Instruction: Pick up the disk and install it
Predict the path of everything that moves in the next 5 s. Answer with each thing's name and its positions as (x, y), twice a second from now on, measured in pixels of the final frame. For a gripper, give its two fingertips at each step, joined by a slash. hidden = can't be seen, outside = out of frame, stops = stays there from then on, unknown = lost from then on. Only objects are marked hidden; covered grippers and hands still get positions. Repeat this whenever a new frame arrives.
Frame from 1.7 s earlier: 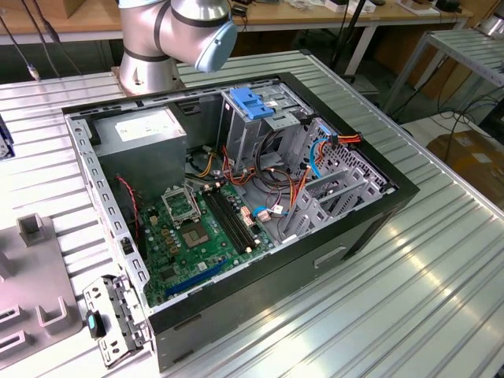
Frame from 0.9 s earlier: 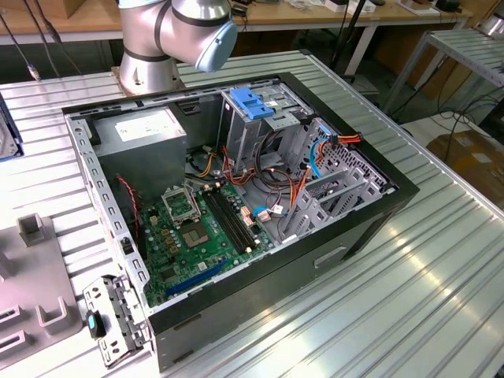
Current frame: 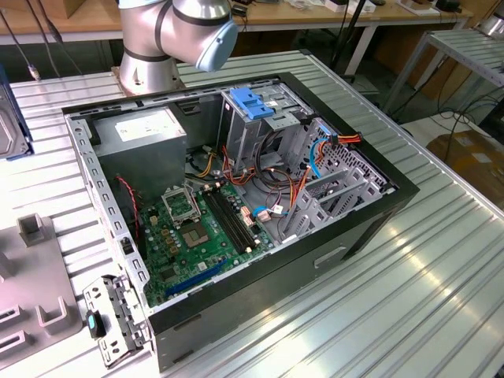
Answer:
hard disk in blue caddy: (8, 120) (9, 114) (11, 108) (13, 103) (15, 98) (18, 93) (21, 89) (25, 87) (30, 85) (34, 83) (39, 83)

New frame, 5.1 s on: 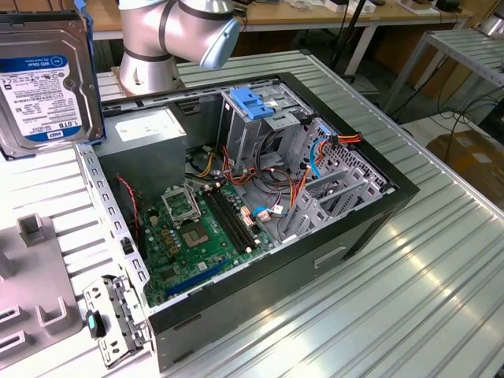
hard disk in blue caddy: (40, 83) (46, 83) (51, 83) (57, 84) (63, 84) (68, 85) (71, 85) (74, 86) (79, 86) (91, 85) (104, 84)
gripper: outside outside/(5, 77) (8, 60)/(13, 77) (17, 61)/(23, 78) (22, 63)/(29, 79) (28, 63)/(35, 80) (31, 63)/(38, 79) (35, 63)/(42, 79) (38, 65)/(45, 81) (43, 65)/(50, 82) (65, 63)/(73, 79)

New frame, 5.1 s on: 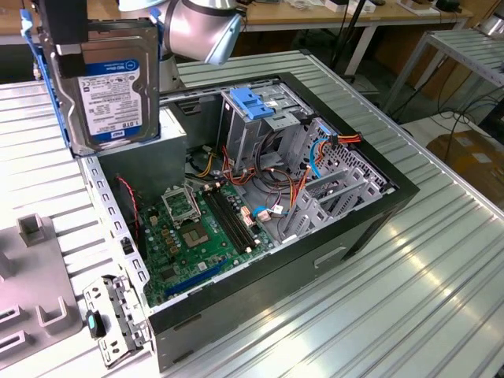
hard disk in blue caddy: (106, 83) (124, 83) (138, 82) (150, 81) (161, 80) (161, 80) (163, 81) (165, 83) (168, 85) (170, 87) (172, 88)
gripper: (70, 63)/(78, 78) (89, 61)/(98, 77) (109, 61)/(118, 76) (128, 59)/(137, 73) (132, 58)/(142, 73) (132, 58)/(142, 73) (132, 58)/(142, 73) (135, 61)/(145, 75) (140, 64)/(150, 78) stops

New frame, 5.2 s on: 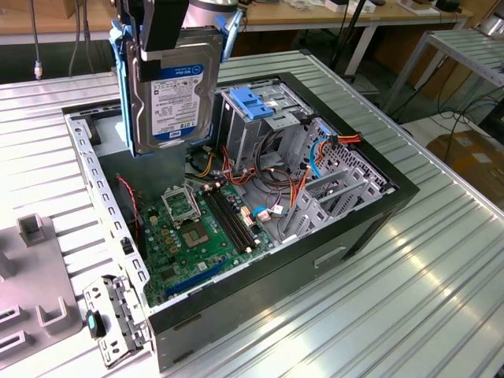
hard disk in blue caddy: (173, 88) (177, 90) (180, 91) (183, 92) (186, 93) (190, 94) (194, 97) (201, 104) (208, 111) (217, 115) (227, 119)
gripper: (144, 66)/(154, 81) (148, 67)/(158, 82) (151, 68)/(162, 83) (154, 69)/(165, 84) (158, 70)/(169, 85) (161, 72)/(172, 87) (166, 75)/(177, 90) (173, 82)/(185, 98) (181, 89)/(193, 105) (190, 96)/(203, 112) (199, 98)/(213, 115)

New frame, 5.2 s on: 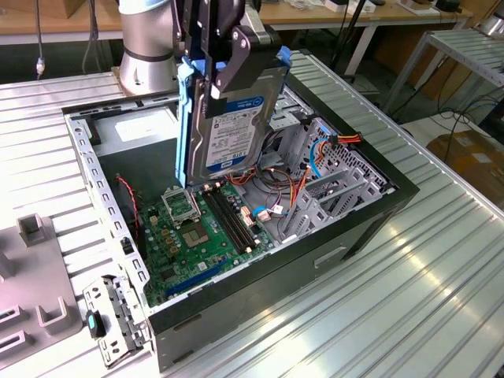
hard disk in blue caddy: (231, 120) (236, 120) (250, 119) (266, 117) (283, 115) (292, 117) (302, 118) (312, 120) (324, 128) (330, 131) (341, 131)
gripper: (205, 98)/(218, 114) (211, 97)/(224, 114) (224, 96)/(238, 113) (246, 94)/(259, 110) (265, 93)/(279, 107) (281, 90)/(295, 104) (290, 89)/(305, 103) (298, 94)/(313, 108) (311, 102)/(326, 117) (319, 108)/(335, 123) (331, 109)/(346, 123)

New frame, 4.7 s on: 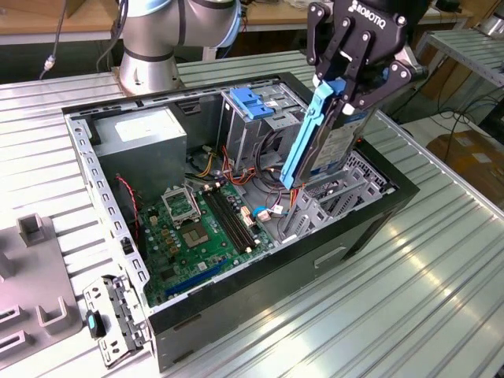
hard disk in blue caddy: (332, 132) (347, 131) (355, 131) (356, 135) (357, 138) (357, 142) stops
gripper: (322, 109)/(338, 124) (337, 108)/(352, 122) (346, 108)/(361, 122) (347, 113)/(362, 126) (349, 117)/(364, 131) (347, 121)/(362, 134) (348, 123)/(363, 137) stops

